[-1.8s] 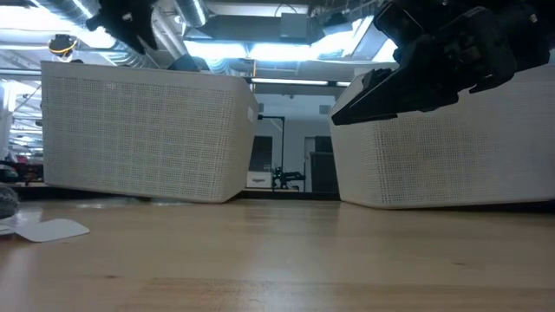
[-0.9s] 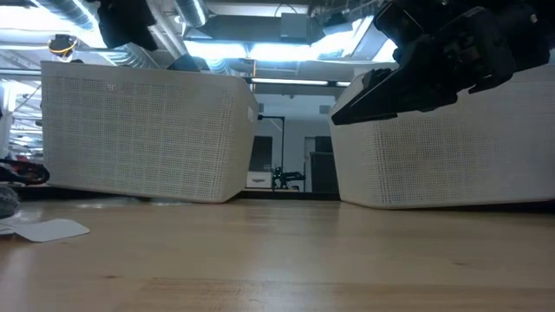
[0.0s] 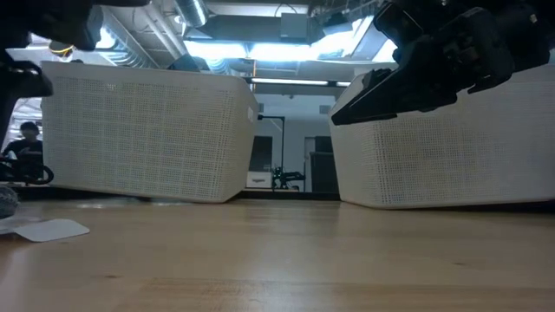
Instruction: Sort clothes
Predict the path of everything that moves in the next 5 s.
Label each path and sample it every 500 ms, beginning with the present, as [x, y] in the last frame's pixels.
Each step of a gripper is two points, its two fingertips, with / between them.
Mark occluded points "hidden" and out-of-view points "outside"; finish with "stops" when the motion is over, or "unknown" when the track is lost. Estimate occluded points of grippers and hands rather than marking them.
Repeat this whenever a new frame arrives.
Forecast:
gray sock with blue toe: [3, 205] [5, 205] [20, 209] [102, 164] [194, 72] [222, 59] [222, 85] hidden hidden hidden hidden
robot's left gripper: outside outside outside [114, 155]/[114, 155] [206, 26]/[206, 26] [217, 34]/[217, 34] [217, 63]/[221, 63] [208, 27]/[214, 23] [209, 4]/outside [188, 33]/[187, 32] [184, 43]/[183, 43]
robot's right gripper: [350, 114]/[335, 121] [350, 115]/[335, 121] [350, 115]/[335, 121] [349, 112]/[334, 119] [346, 112]/[333, 119] [344, 131]/[330, 134] [341, 142]/[329, 142] [339, 117]/[327, 123] [368, 8]/[352, 33] [401, 7]/[399, 8] [446, 26]/[445, 28]

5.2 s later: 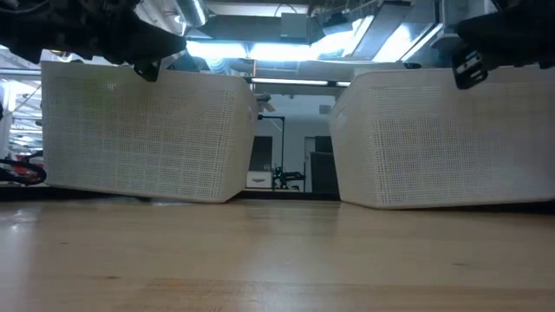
robot's left gripper: [184, 45]/[184, 44] [185, 47]/[184, 47] [180, 53]/[180, 53] [149, 36]/[148, 35] [141, 70]/[141, 70] [132, 64]/[131, 63] stops
robot's right gripper: [458, 29]/[457, 30] [466, 39]/[465, 40] [477, 42]/[475, 43] [474, 43]/[473, 44] [473, 55]/[472, 55] [477, 51]/[476, 52] [465, 69]/[464, 70] stops

